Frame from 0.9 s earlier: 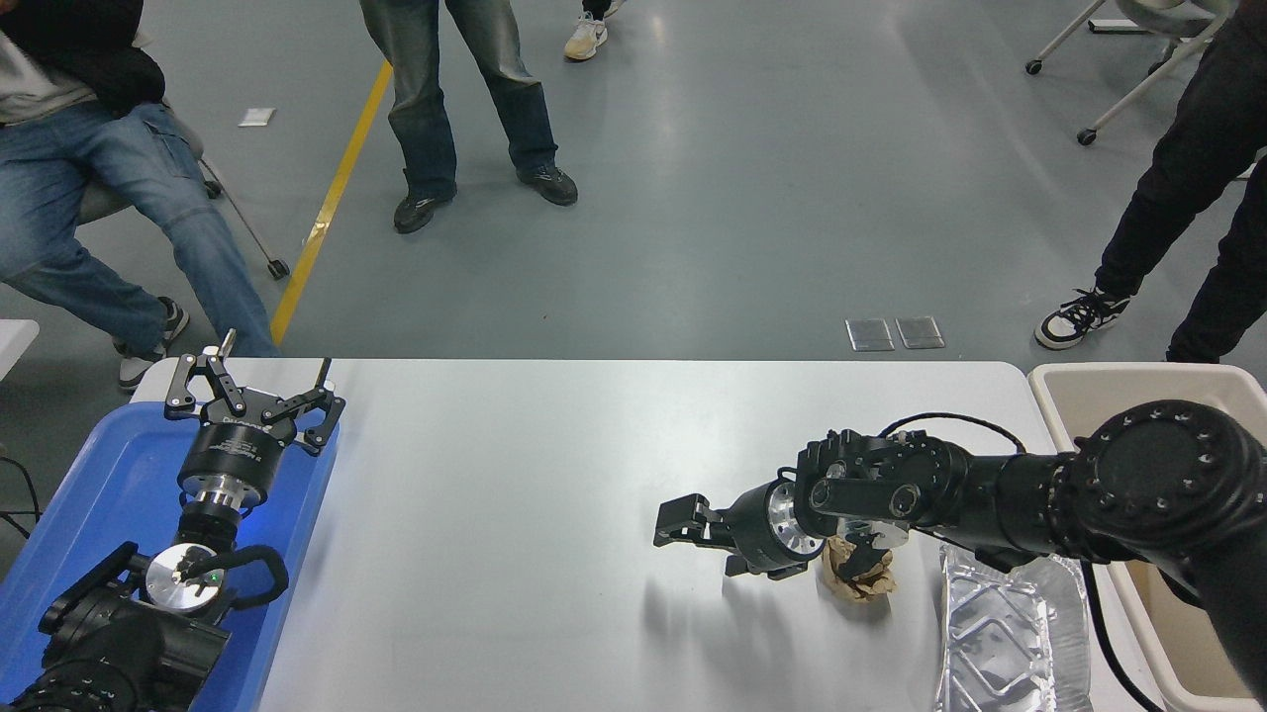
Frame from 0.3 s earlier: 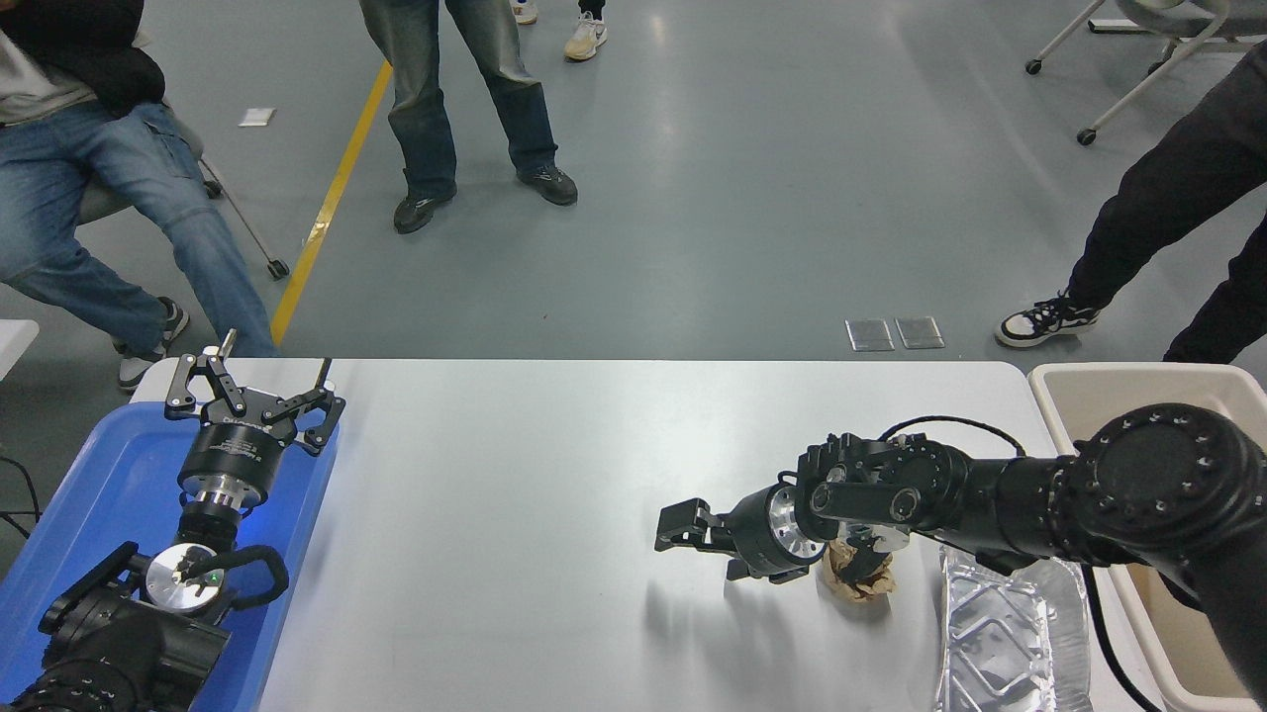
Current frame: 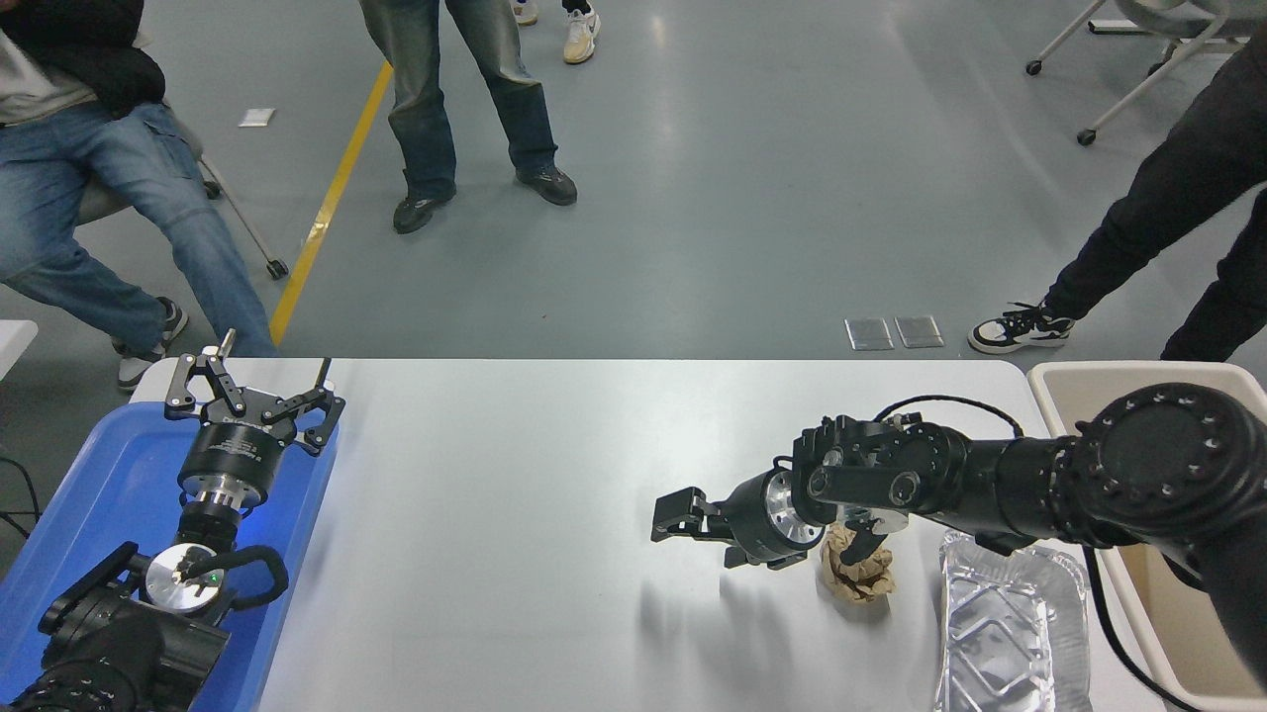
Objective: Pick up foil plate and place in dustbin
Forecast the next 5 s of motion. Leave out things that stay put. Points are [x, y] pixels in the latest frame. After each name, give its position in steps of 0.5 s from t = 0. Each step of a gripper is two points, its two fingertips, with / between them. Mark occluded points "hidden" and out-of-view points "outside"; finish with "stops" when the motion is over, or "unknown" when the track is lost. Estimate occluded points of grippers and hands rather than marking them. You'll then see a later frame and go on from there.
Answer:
silver foil tray: [1016, 635] [1016, 635] [1016, 635] [1016, 635] [1016, 635] [1016, 635] [1016, 635] [1016, 635] [1057, 620] [1156, 491] [1201, 398]
robot's right gripper: [660, 532]/[727, 558] [735, 487]/[819, 491] [991, 425]/[1110, 435] [1154, 443]/outside [1130, 581]/[1242, 595] [1060, 641]/[1153, 658] [1067, 668]/[1087, 672] [1069, 668]/[1069, 668] [1112, 634]/[1112, 634] [1245, 476]/[1245, 476] outside

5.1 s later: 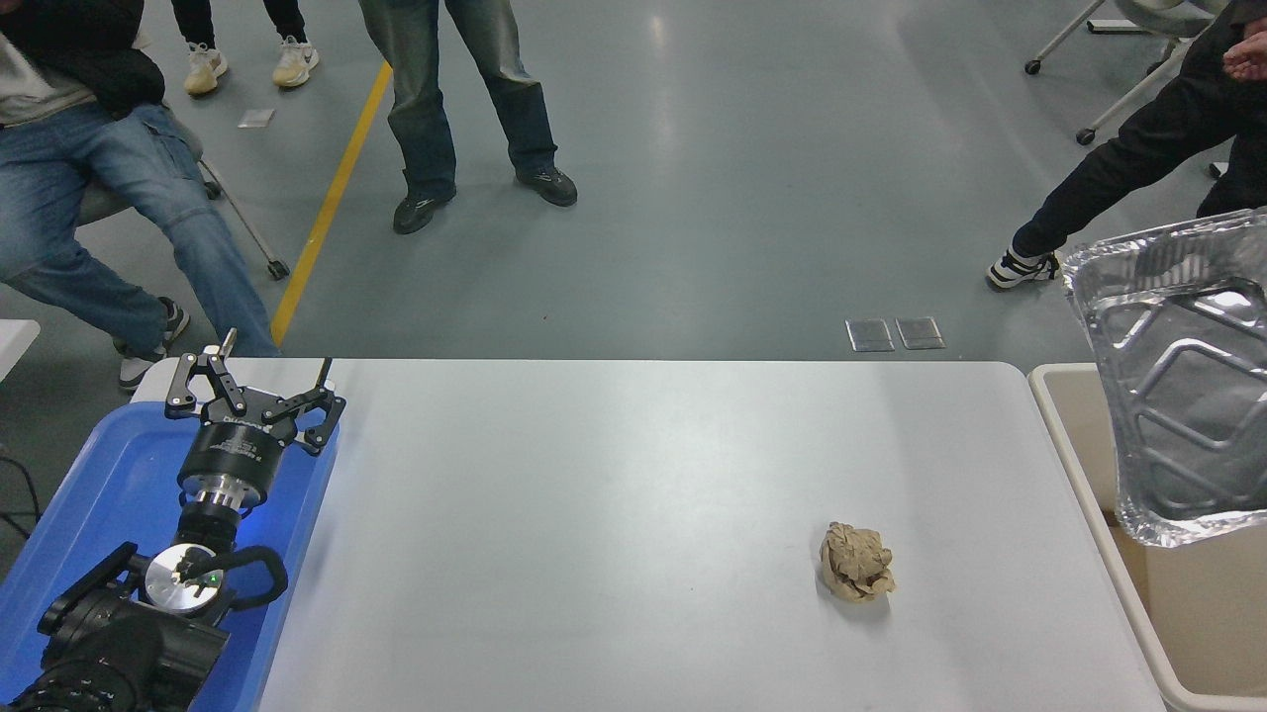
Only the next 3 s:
silver foil tray: [1212, 376] [1265, 384] [1265, 473] [1204, 544] [1152, 589] [1109, 587] [1109, 587]
robot's right gripper: outside outside outside [1247, 517]/outside [1197, 528]/outside [1134, 481]/[1237, 492] [973, 430]/[1076, 435]

